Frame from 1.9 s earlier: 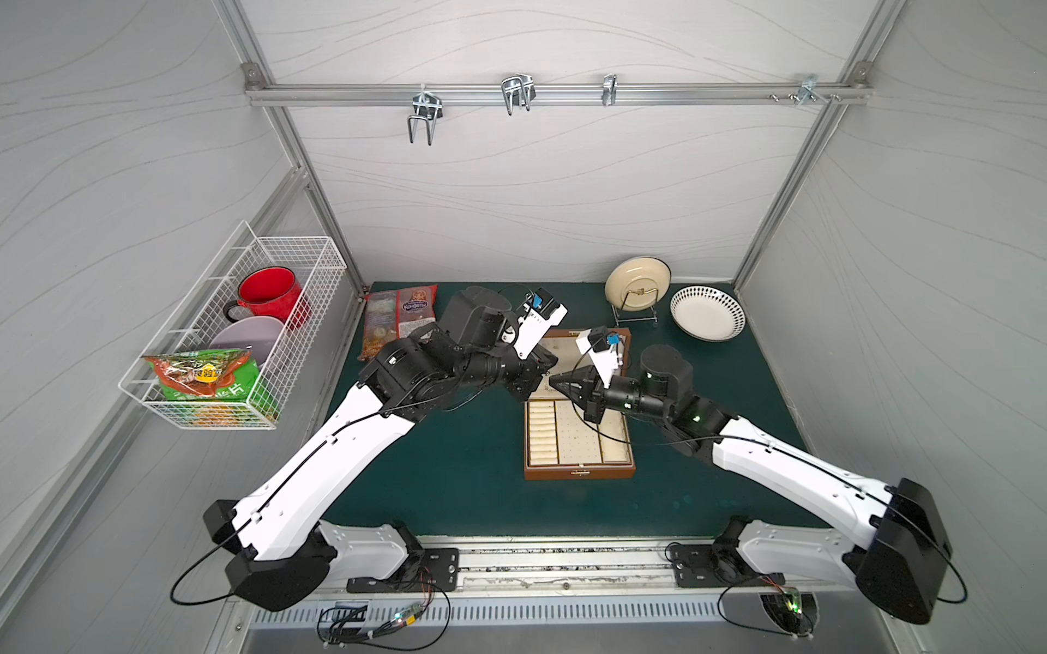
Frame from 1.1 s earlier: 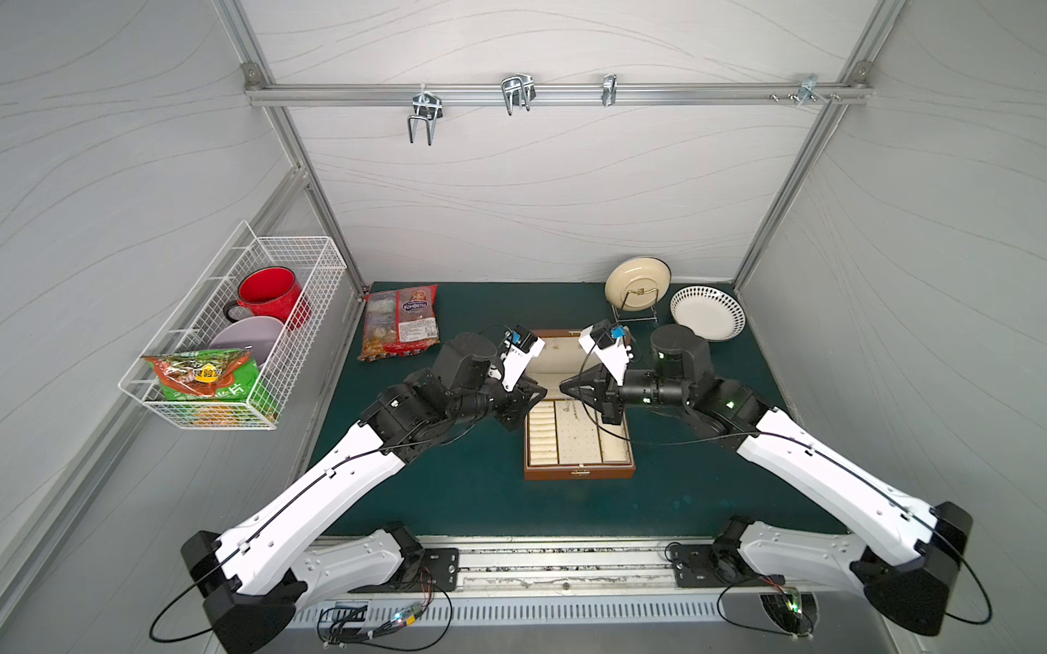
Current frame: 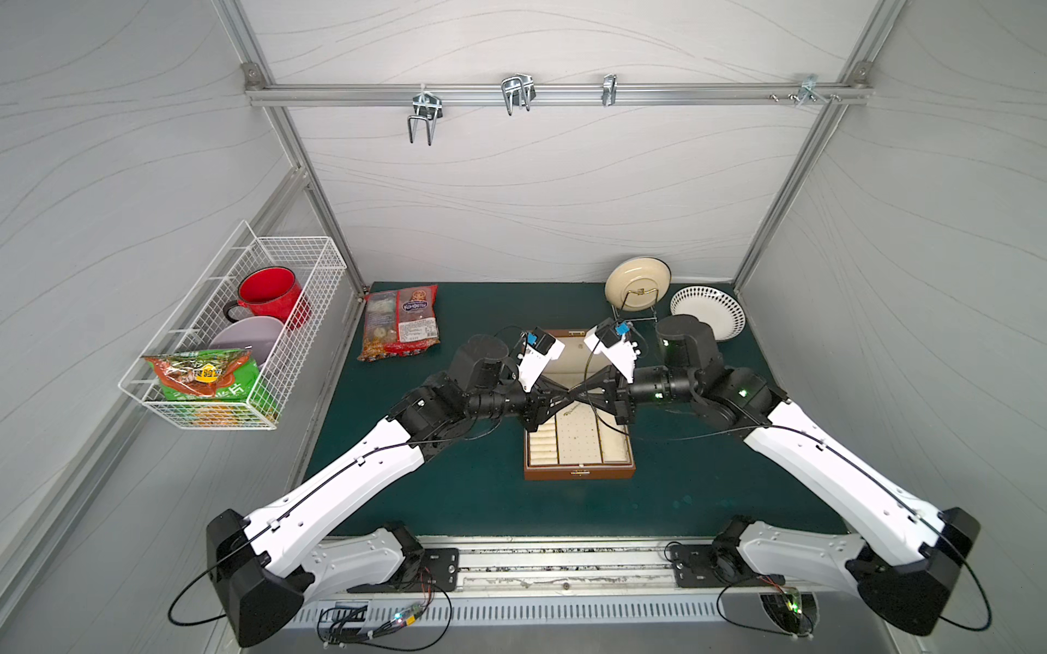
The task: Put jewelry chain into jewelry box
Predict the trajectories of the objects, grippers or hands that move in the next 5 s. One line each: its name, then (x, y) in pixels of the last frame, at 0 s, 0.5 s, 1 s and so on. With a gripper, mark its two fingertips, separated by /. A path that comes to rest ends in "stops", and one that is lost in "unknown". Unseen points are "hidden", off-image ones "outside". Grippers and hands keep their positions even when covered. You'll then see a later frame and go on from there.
thin silver jewelry chain: (573, 409) (574, 408) (570, 400) (560, 383) (557, 364) stops
robot's left gripper: (569, 393)/(574, 398) (573, 393)/(574, 393) (555, 380)/(555, 380) (545, 371)/(546, 371) (544, 352)/(544, 352) stops
robot's right gripper: (571, 395)/(571, 394) (576, 386)/(576, 386) (569, 384)/(569, 384) (561, 369)/(561, 369) (557, 349)/(557, 348) stops

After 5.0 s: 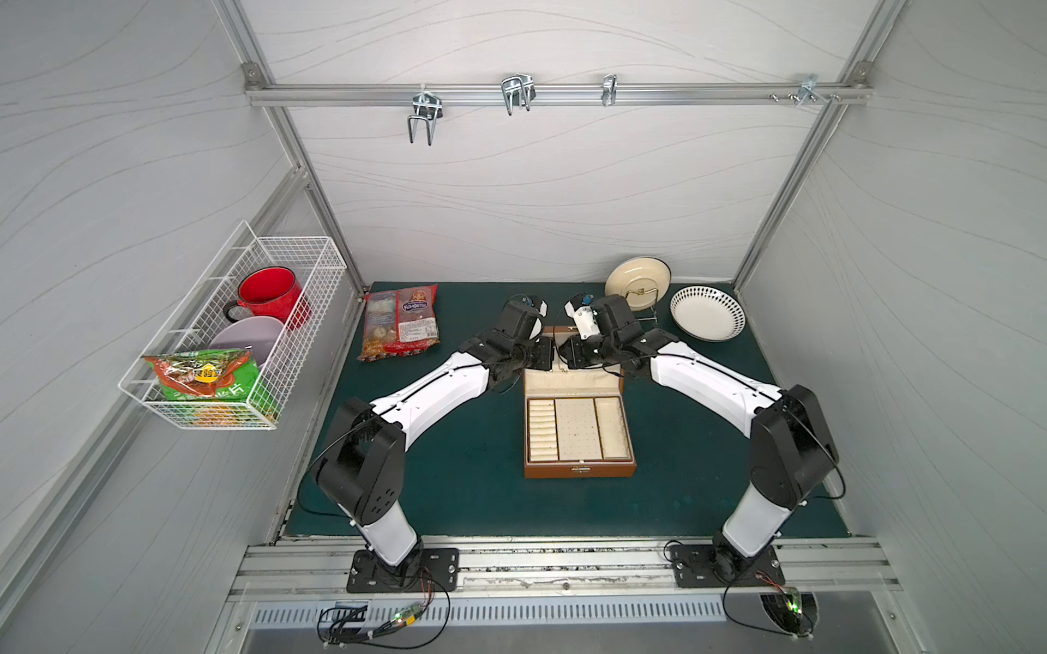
robot's left gripper: (548, 348)/(548, 348) (550, 351)/(550, 351) (550, 351)/(550, 351) (549, 351)/(549, 351) (551, 352)/(551, 352) (551, 355)/(552, 355) (549, 355)/(555, 356) (545, 356)/(553, 356) (537, 359)/(546, 359) (532, 362)/(541, 362) (528, 367)/(538, 367)
robot's right gripper: (560, 351)/(561, 351) (566, 366)/(574, 364) (564, 365)/(572, 363) (564, 365)/(572, 363) (563, 365)/(571, 363) (562, 365)/(570, 363) (562, 365)/(570, 363) (562, 366)/(570, 364) (564, 371)/(573, 367) (573, 396)/(583, 383) (572, 394)/(579, 378)

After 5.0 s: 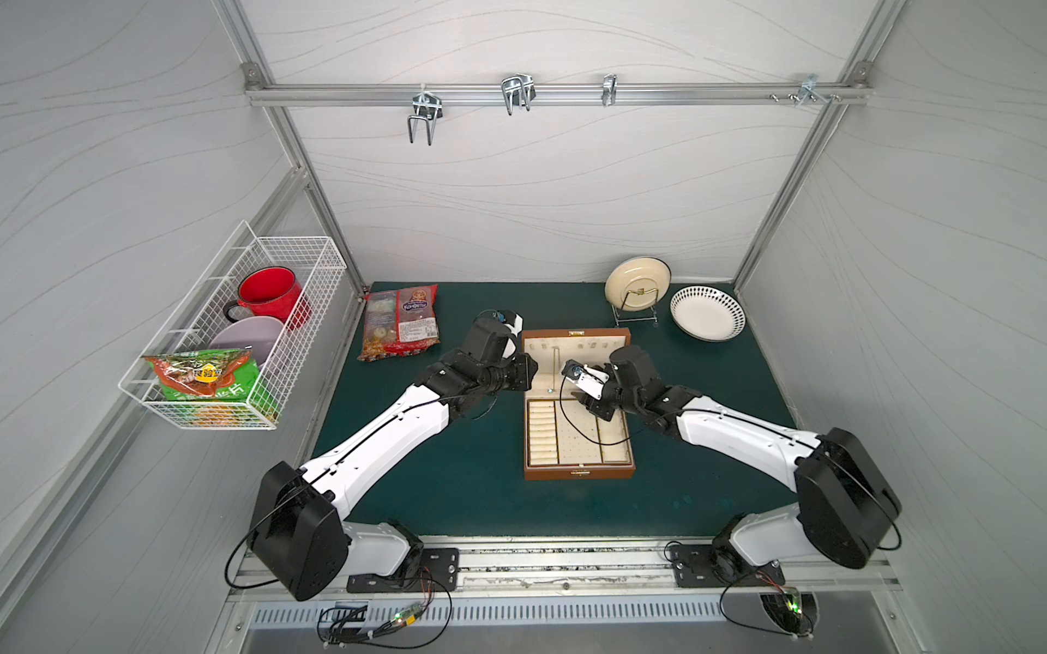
robot's left gripper: (528, 366)/(538, 367) (532, 372)/(541, 372) (546, 418)/(550, 417) (545, 429)/(549, 428) (546, 429)/(550, 428) (546, 429)/(550, 428) (547, 429)/(550, 428) (547, 429)/(550, 428) (547, 429)/(550, 428) (541, 429)/(544, 428) (527, 408)/(532, 407)
robot's right gripper: (572, 395)/(579, 378) (568, 392)/(573, 375) (571, 390)/(576, 373) (572, 392)/(576, 375) (571, 388)/(576, 371) (569, 388)/(573, 370) (568, 389)/(571, 376) (568, 395)/(570, 387) (576, 384)/(579, 375) (581, 372)/(587, 363) (558, 361)/(566, 354)

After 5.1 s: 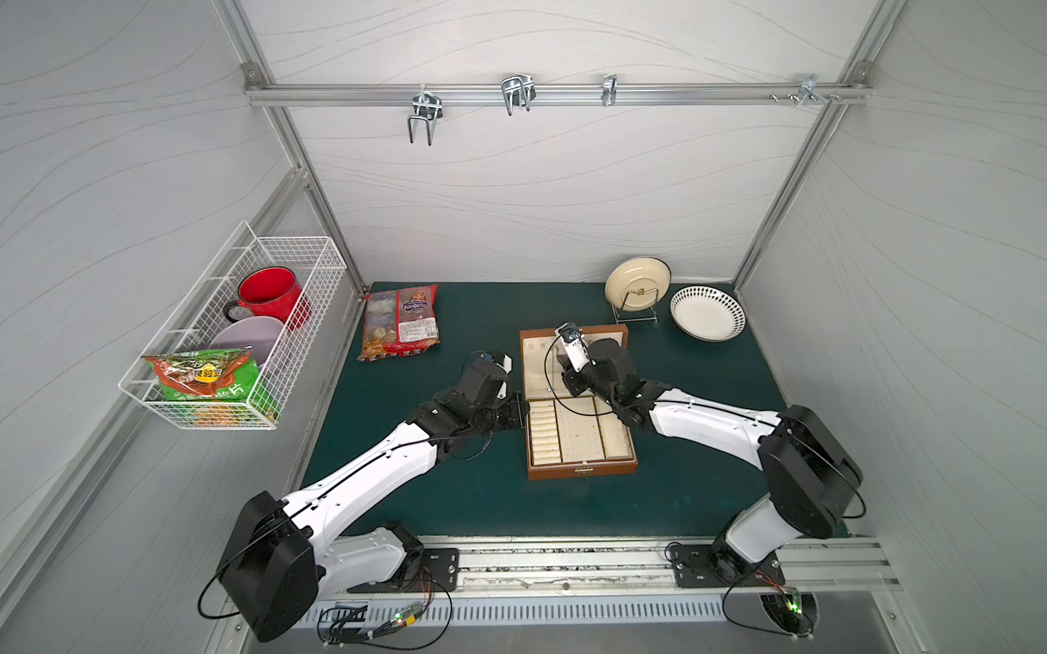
robot's left gripper: (525, 408)/(530, 407) (525, 425)/(529, 425) (530, 428)/(535, 427) stops
robot's right gripper: (559, 357)/(568, 351) (555, 351)/(564, 346) (553, 347)/(562, 343) (553, 342)/(557, 341) (556, 343)/(557, 343) (563, 355)/(564, 355) (569, 362)/(569, 362) (574, 365)/(575, 365) (570, 363)/(570, 363) (572, 373)/(572, 373) (569, 381)/(571, 381)

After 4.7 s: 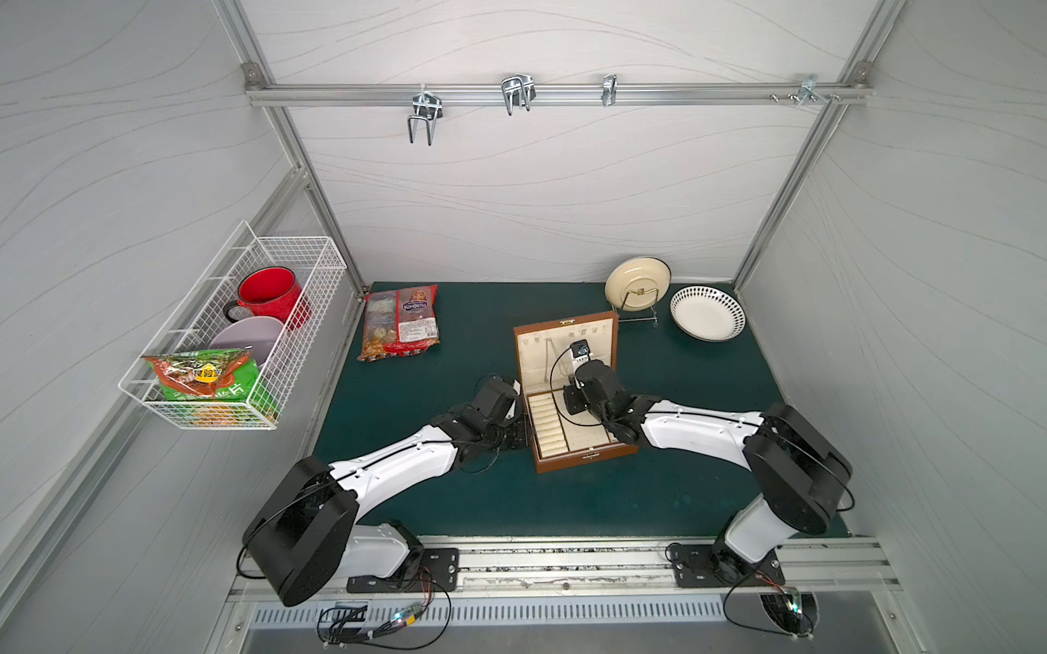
robot's right gripper: (570, 378)/(571, 378) (566, 381)/(574, 378) (587, 366)/(601, 359) (588, 365)/(623, 346) (581, 380)/(609, 350) (576, 375)/(588, 346) (572, 377)/(577, 354) (571, 382)/(574, 361) (571, 377)/(572, 365) (570, 374)/(571, 371) (574, 379)/(575, 374)

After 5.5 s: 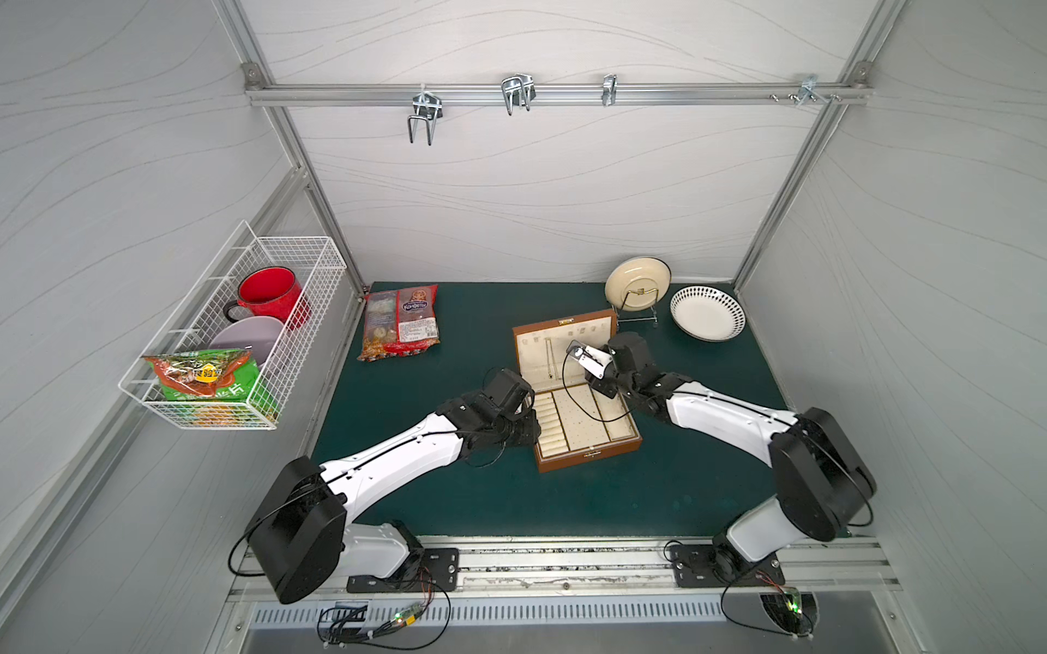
robot's left gripper: (526, 431)/(539, 430) (516, 444)/(534, 441) (518, 436)/(536, 432) (506, 430)/(523, 426) (526, 428)/(536, 426) (546, 445)/(549, 444) stops
robot's right gripper: (587, 367)/(596, 352) (621, 408)/(645, 400) (622, 435)/(645, 435) (600, 447)/(620, 446) (593, 433)/(632, 424) (591, 405)/(627, 388) (575, 399)/(592, 372) (561, 387)/(568, 363) (554, 383)/(560, 361) stops

